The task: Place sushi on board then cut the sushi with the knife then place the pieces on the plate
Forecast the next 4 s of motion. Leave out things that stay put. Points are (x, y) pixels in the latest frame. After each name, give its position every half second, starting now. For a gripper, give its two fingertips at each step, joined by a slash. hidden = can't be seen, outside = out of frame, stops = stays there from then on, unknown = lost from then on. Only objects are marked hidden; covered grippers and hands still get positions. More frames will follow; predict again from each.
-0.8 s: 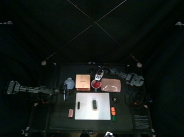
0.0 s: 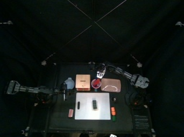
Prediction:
red plastic knife: (97, 81) (98, 82) (98, 86) (98, 92) (98, 97) (97, 97) stops
left gripper: (76, 91)/(76, 92) (77, 90)/(77, 91) (78, 90)/(78, 91) (79, 90)/(79, 91) (80, 90)/(80, 94) (84, 90)/(84, 99) (87, 93)/(88, 101) (89, 95)/(89, 100) (89, 96)/(90, 100)
right gripper: (97, 79)/(98, 80) (100, 81)/(101, 82) (102, 85)/(102, 86) (102, 91)/(103, 92) (102, 96)/(102, 97) (102, 97)/(102, 98) stops

